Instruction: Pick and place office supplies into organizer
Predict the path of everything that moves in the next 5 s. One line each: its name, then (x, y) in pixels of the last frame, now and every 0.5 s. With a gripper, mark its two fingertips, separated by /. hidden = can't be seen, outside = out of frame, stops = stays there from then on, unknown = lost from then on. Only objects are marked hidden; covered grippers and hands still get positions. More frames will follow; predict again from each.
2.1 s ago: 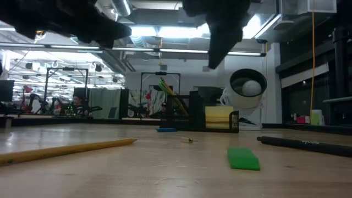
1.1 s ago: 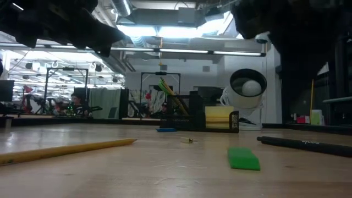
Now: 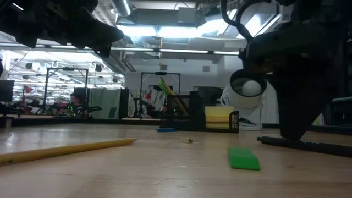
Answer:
black pen: (308, 146) (310, 145) (312, 144) (310, 137) (290, 100) (260, 50) (238, 46) (218, 44) (208, 40) (202, 41) (198, 56)
robot's right gripper: (286, 140)/(294, 142) (294, 154)/(299, 153) (303, 157)/(305, 156) (291, 146)/(292, 146) (267, 104)/(268, 104) (239, 47)/(240, 48) (222, 37)/(223, 38) (205, 35)/(206, 37) (207, 24)/(208, 25) (199, 30)/(200, 30) (190, 47)/(191, 48)

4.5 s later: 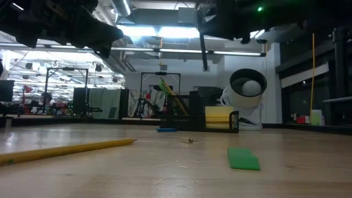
black pen: (202, 41) (198, 56) (193, 71) (190, 83) (187, 94) (183, 107) stops
robot's left gripper: (122, 34)/(122, 34) (123, 35)/(122, 35) (123, 35)/(122, 35) (122, 35)/(122, 35) (122, 36)/(122, 35) (122, 35)/(122, 35) (122, 35)/(122, 35) (119, 31)/(119, 31) (119, 32)/(119, 32) (115, 28)/(115, 28) (109, 23)/(109, 23)
robot's right gripper: (199, 30)/(200, 30) (190, 47)/(191, 48) (188, 61)/(189, 62) (188, 72)/(189, 73) (187, 75)/(189, 75) (186, 70)/(189, 71) (173, 48)/(176, 49) (159, 22)/(161, 26) (187, 16)/(188, 25) outside/(240, 16) outside

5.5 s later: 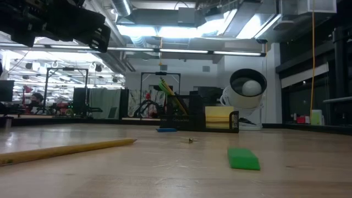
green eraser: (243, 158) (243, 158) (243, 158) (243, 158) (243, 158) (249, 158) (257, 158) (258, 158) (259, 158) (259, 158) (228, 117)
robot's right gripper: outside (252, 13)/(271, 26) (247, 97)/(293, 106) (209, 156)/(253, 164) (226, 164)/(270, 168) (236, 178)/(275, 180) (256, 179)/(268, 179) (250, 178)/(267, 177) (250, 184)/(264, 182) (244, 167)/(258, 166) (210, 124)/(223, 125)

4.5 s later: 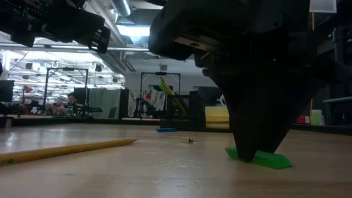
green eraser: (259, 158) (228, 117) (197, 77) (173, 47) (174, 57) (176, 67) (178, 81) (179, 96) (180, 107) (180, 111) (179, 116)
robot's left gripper: (103, 22)/(102, 22) (103, 22)/(102, 22) (103, 22)/(103, 22) (103, 22)/(103, 22) (103, 22)/(103, 22) (102, 25)/(102, 25) (101, 28)/(101, 28) stops
robot's right gripper: (244, 167)/(258, 166) (210, 124)/(223, 125) (175, 50)/(185, 53) (168, 47)/(175, 48) (169, 60)/(174, 60) (173, 69)/(178, 68) (178, 81)/(181, 80) (177, 99)/(181, 97) (178, 112)/(181, 110) stops

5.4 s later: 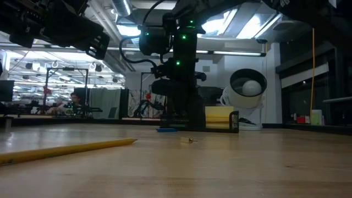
robot's left gripper: (101, 31)/(101, 30) (101, 31)/(101, 30) (100, 34)/(100, 33) (100, 37)/(98, 36) (99, 39)/(98, 38) (98, 53)/(96, 51) (85, 37)/(83, 35) (116, 60)/(116, 58) (106, 103)/(107, 100) (109, 107)/(114, 102) (119, 99)/(125, 92)
robot's right gripper: (178, 114)/(184, 110) (173, 78)/(177, 78) (176, 64)/(177, 64) (178, 82)/(178, 82) (183, 87)/(183, 87) (194, 69)/(195, 69) (205, 48)/(205, 50) (215, 43)/(215, 45) (223, 55)/(223, 56) (226, 60)/(225, 60) (226, 61)/(226, 61)

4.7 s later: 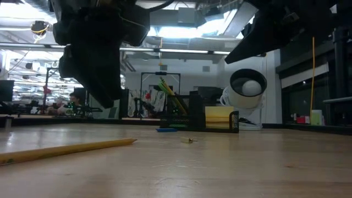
yellow pencil: (63, 151) (63, 151) (63, 151) (62, 150) (62, 148) (70, 124) (76, 96) (112, 62) (144, 34) (153, 36) (151, 38)
robot's left gripper: (110, 106)/(115, 100) (118, 104)/(122, 99) (116, 113)/(122, 111) (100, 145)/(107, 147) (98, 149)/(101, 150) (108, 142)/(109, 142) (125, 98)/(125, 98) (146, 38)/(146, 37) (168, 21)/(168, 21) (172, 25)/(172, 25) (160, 8)/(160, 7)
robot's right gripper: (226, 60)/(226, 61) (227, 61)/(226, 61) (225, 59)/(225, 60) (225, 59)/(225, 60) (226, 59)/(225, 60) (225, 59)/(225, 60) (225, 59)/(224, 59) (225, 58)/(224, 59) (225, 58)/(224, 59) (227, 55)/(226, 56) (219, 38)/(218, 39)

